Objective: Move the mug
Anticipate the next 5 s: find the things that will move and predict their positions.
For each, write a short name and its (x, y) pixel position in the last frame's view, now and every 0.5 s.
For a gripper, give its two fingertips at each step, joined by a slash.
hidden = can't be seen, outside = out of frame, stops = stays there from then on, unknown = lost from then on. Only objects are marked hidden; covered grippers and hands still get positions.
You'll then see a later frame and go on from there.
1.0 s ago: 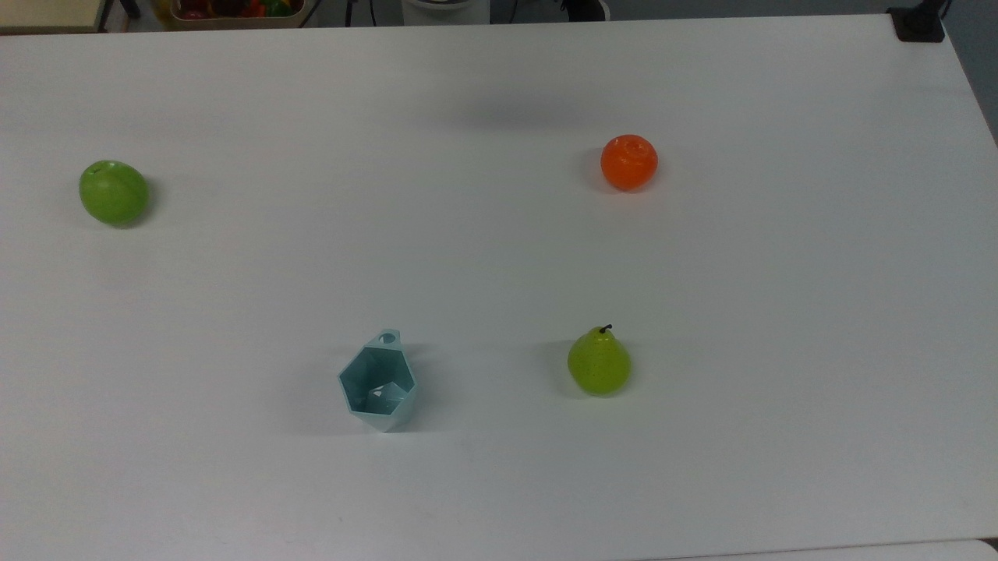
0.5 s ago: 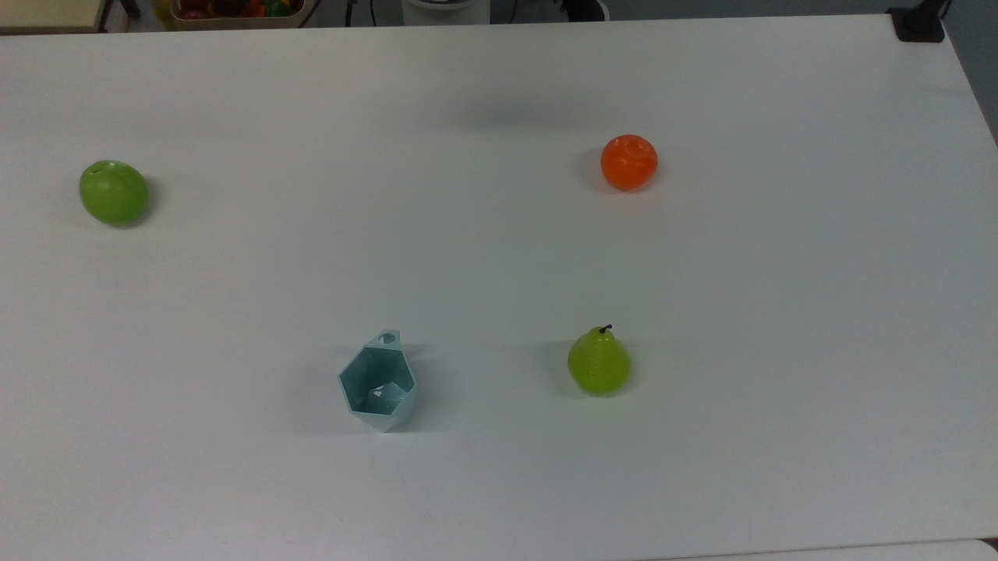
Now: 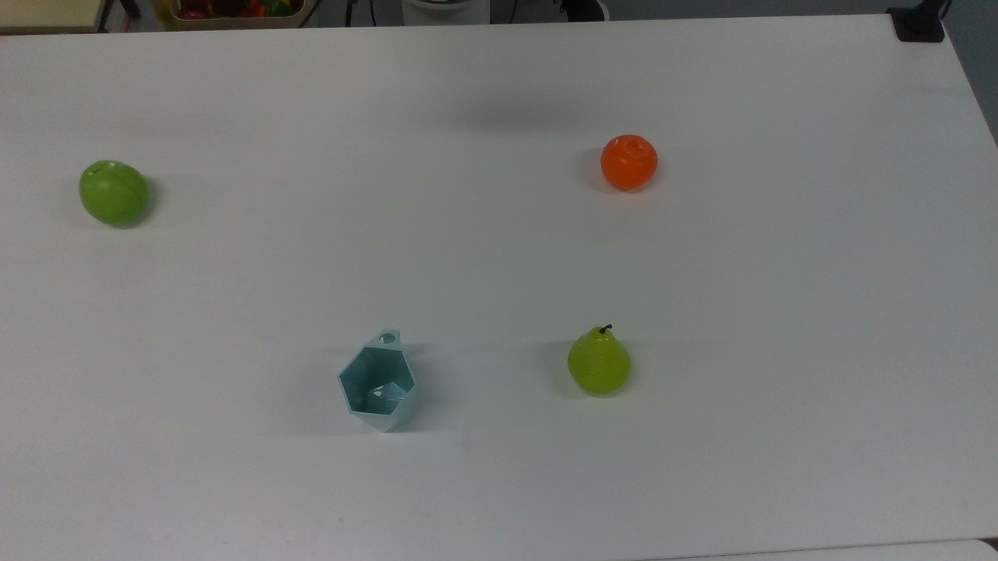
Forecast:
gripper: outside (369, 47)/(456, 46) (365, 126)/(452, 134) (340, 229)/(423, 244) (349, 300)/(412, 313) (353, 320)/(411, 333) (361, 335)/(418, 346) (374, 357)/(429, 366) (379, 363)/(411, 369) (384, 365)/(402, 368) (380, 366)/(398, 369)

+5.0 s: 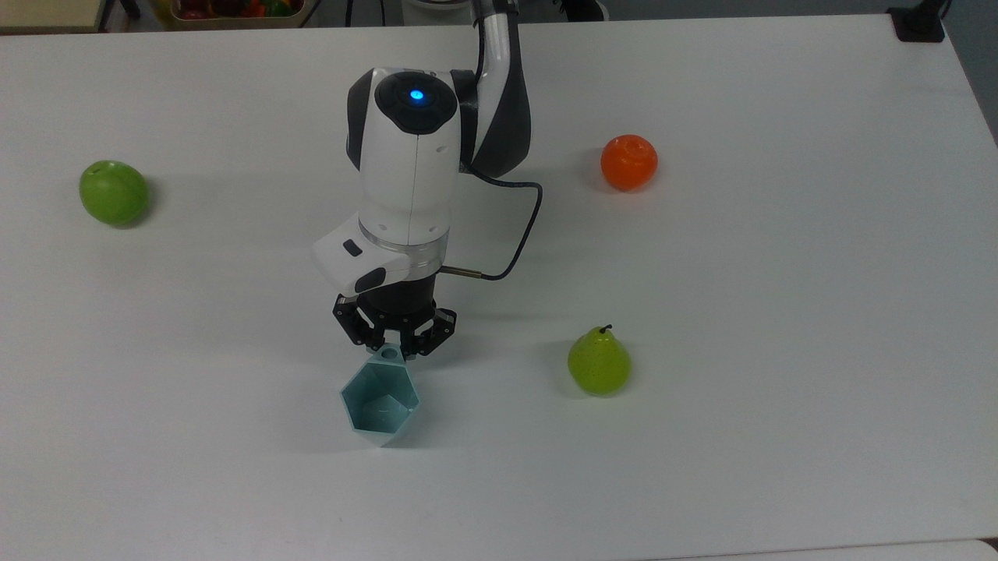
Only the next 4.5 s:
teal hexagonal mug: (380, 399) (364, 382) (337, 255) (375, 136) (401, 91) (406, 116) (401, 135) stops
gripper: (381, 366)/(399, 369) (367, 359)/(387, 362) (346, 213)/(368, 218) (376, 69)/(397, 70) (397, 57)/(416, 56) (403, 90)/(420, 89) (394, 112)/(410, 112) (391, 113)/(414, 112) (376, 95)/(425, 95) outside

